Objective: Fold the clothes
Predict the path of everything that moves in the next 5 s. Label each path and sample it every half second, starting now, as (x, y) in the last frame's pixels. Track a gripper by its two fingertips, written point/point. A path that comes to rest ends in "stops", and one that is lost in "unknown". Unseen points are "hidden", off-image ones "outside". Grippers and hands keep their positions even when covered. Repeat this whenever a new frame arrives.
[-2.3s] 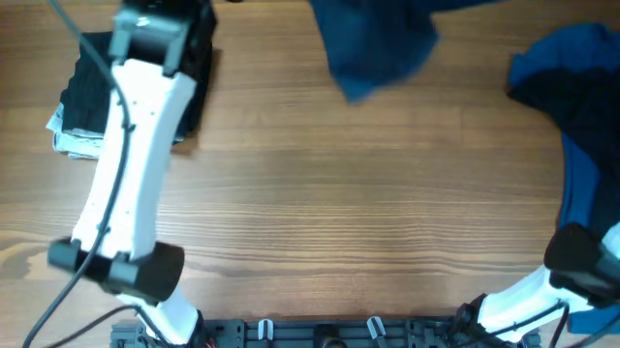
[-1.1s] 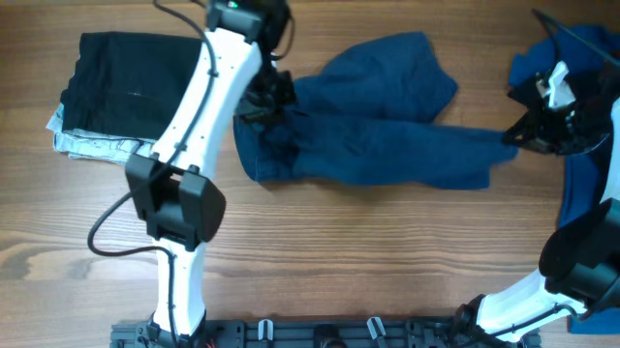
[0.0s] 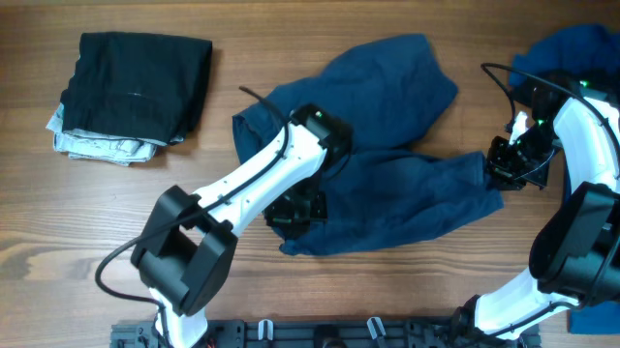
dark blue shorts: (368, 152) (363, 170) (360, 178) (360, 178) (360, 178) (360, 178) (349, 159) (346, 155) (321, 135) stops
robot's left gripper: (289, 239)/(290, 239) (278, 285)/(299, 286) (274, 194)/(313, 187) (239, 146)/(259, 134) (242, 158)/(262, 146) (246, 137)/(257, 130) (257, 76)/(258, 76) (255, 71)/(268, 68) (212, 51)/(259, 39) (219, 104)/(262, 91) (212, 124)/(256, 111)
robot's right gripper: (489, 187)/(490, 187) (472, 180)/(512, 199) (487, 122)/(534, 141) (491, 94)/(536, 112) (501, 61)/(547, 77) (501, 61)/(548, 76) (501, 60)/(548, 76) (501, 60)/(548, 76) (501, 60)/(548, 76) (504, 53)/(551, 68) (466, 111)/(505, 126)

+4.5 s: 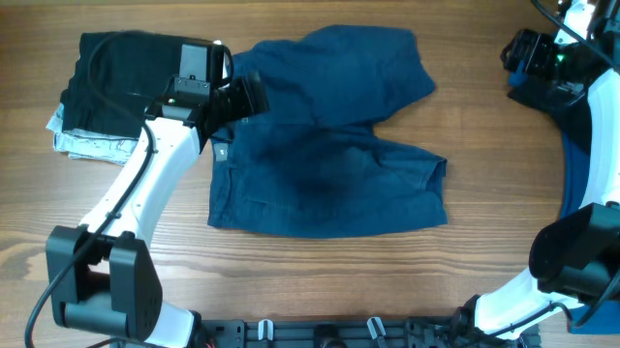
robot's left gripper: (219, 104)/(262, 91) (212, 124)/(256, 111) stops
robot's right gripper: (504, 53)/(551, 68) (466, 111)/(505, 126) (457, 158)/(457, 158) (450, 166)/(450, 166) (442, 156)/(442, 156) (437, 163)/(438, 163) (455, 152)/(455, 152) (452, 156)/(452, 156) (443, 153)/(443, 153) (448, 152)/(449, 152) (450, 169)/(450, 169)

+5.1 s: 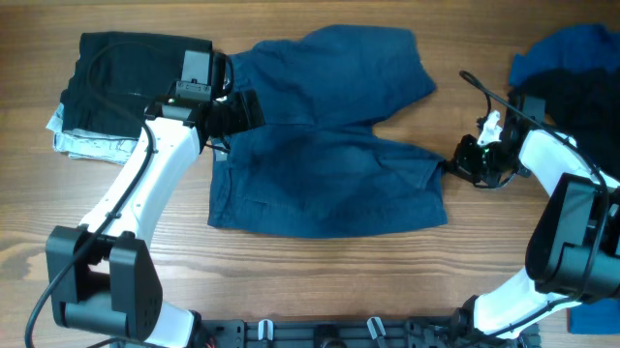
dark blue shorts: (321, 135) (321, 135) (321, 135) (323, 135) (339, 129) (357, 122) stops
robot's left gripper: (212, 123)/(256, 111) (212, 124)/(256, 112) (212, 124)/(256, 112) (209, 123)/(253, 111) (209, 120)/(253, 108) (205, 115)/(249, 102) (217, 157)/(261, 140) (227, 170)/(269, 153) (227, 170)/(269, 153) (254, 167)/(268, 162) (265, 171)/(284, 165)
robot's right gripper: (448, 168)/(448, 168) (443, 161)/(443, 161) (436, 162)/(436, 162) (442, 147)/(442, 147) (446, 109)/(446, 109) (455, 89)/(484, 93) (473, 111)/(491, 112) (461, 128)/(479, 126) (461, 132)/(471, 131) (466, 129)/(467, 129) (467, 129)/(467, 129)

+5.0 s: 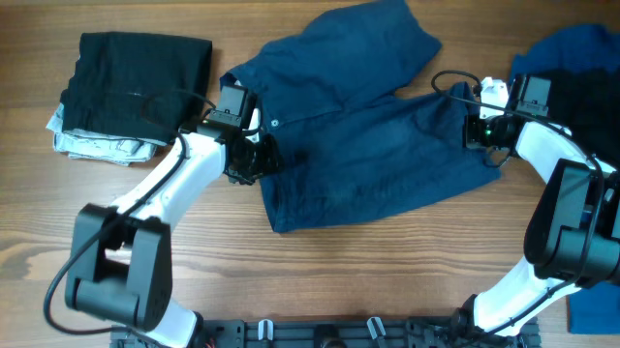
robot's left gripper: (265, 171)/(284, 165) (271, 174)/(285, 169) (281, 173)/(281, 173) (272, 170)/(272, 170) (263, 177)/(263, 177) (255, 184)/(270, 177) (251, 185)/(274, 176) (247, 189)/(277, 177) (255, 204)/(284, 192) (261, 203)/(292, 192) (261, 203)/(292, 193)
robot's right gripper: (467, 129)/(467, 129) (467, 128)/(467, 128) (467, 128)/(467, 128) (469, 123)/(469, 123) (482, 135)/(482, 135) (469, 144)/(484, 144) (461, 157)/(478, 158) (467, 170)/(478, 172) (464, 170)/(487, 175) (466, 166)/(485, 171) (464, 160)/(486, 165)

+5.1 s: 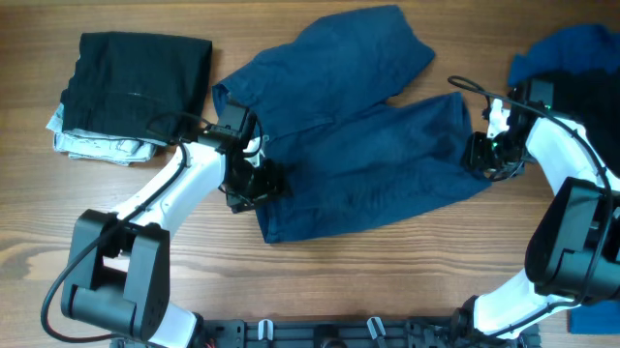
robot's left gripper: (261, 204)/(291, 194) (269, 208)/(283, 203) (282, 213)/(282, 213) (278, 213)/(286, 211) (278, 213)/(287, 211) (278, 213)/(287, 211) (275, 216)/(283, 214) (266, 218)/(275, 216) (269, 202)/(276, 200) (274, 124)/(274, 124) (304, 129)/(304, 129)
robot's right gripper: (464, 163)/(484, 167) (469, 169)/(474, 170) (480, 172)/(480, 172) (476, 159)/(499, 165) (473, 141)/(489, 143) (463, 148)/(473, 149) (470, 156)/(470, 156) (488, 145)/(488, 145) (478, 136)/(509, 141) (469, 87)/(469, 87) (416, 47)/(416, 46)

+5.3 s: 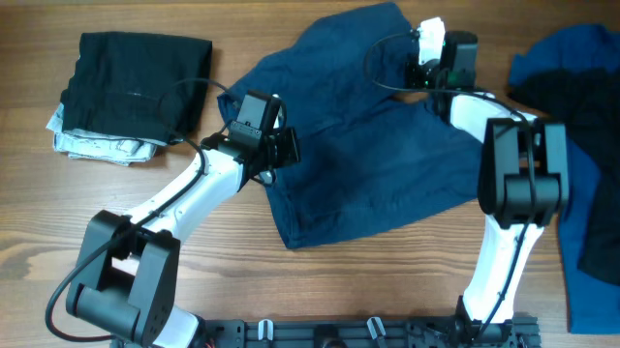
dark blue shorts: (361, 131) (382, 136) (399, 140) stops
robot's left gripper: (293, 148)/(293, 148) (278, 158)/(278, 158) (271, 131)/(271, 131) (284, 118)/(295, 115) (297, 128)/(306, 126) (305, 134)/(316, 132) (308, 132)/(313, 131) (308, 131)/(309, 130) (298, 129)/(315, 126) (305, 127)/(319, 125) (300, 126)/(314, 124)
robot's right gripper: (410, 57)/(410, 56) (425, 70)/(426, 70) (477, 106)/(477, 106) (476, 103)/(487, 105) stops

